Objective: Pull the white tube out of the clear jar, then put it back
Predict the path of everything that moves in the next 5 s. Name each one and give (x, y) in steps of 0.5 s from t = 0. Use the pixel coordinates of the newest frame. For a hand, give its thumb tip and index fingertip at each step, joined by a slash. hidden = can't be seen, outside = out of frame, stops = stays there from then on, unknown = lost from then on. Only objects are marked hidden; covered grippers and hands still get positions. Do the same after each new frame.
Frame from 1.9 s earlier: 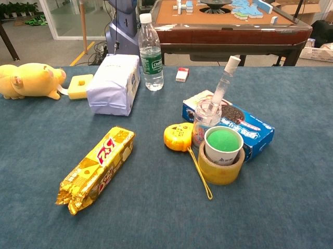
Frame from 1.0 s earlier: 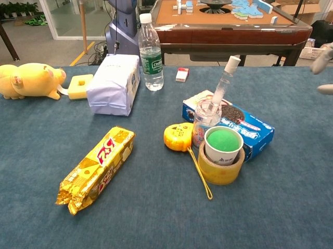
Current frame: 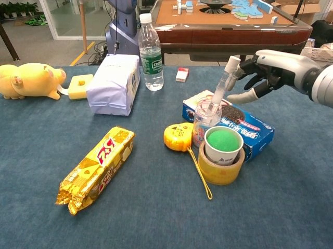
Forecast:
clear tube with white cap: (217, 98) (217, 98) (216, 97) (213, 92) (227, 51) (272, 36) (298, 43) (302, 48) (303, 50) (321, 51) (306, 56)
right robot hand: (228, 98)/(228, 89) (219, 101)/(219, 91) (212, 102)/(212, 94) (208, 99)/(209, 92) (223, 53)/(224, 48) (270, 33)/(272, 27) (293, 49)/(295, 41) (299, 48)/(301, 41) (302, 47)/(303, 41) (316, 54)/(318, 47) (305, 52)/(307, 46)

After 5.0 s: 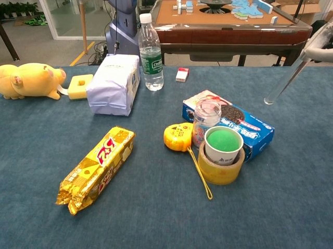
clear tube with white cap: (306, 56) (305, 53) (316, 48) (307, 49) (306, 48) (277, 46) (245, 48) (227, 65) (219, 85) (217, 95) (217, 98)
right robot hand: (305, 52)/(307, 46) (305, 50)/(306, 43) (313, 50)/(314, 43) (307, 47)/(308, 40) (310, 41)/(311, 35) (277, 43)/(278, 38) (241, 50)/(242, 44) (223, 69)/(224, 63) (216, 91)/(214, 85) (235, 89)/(231, 75) (255, 80)/(250, 57)

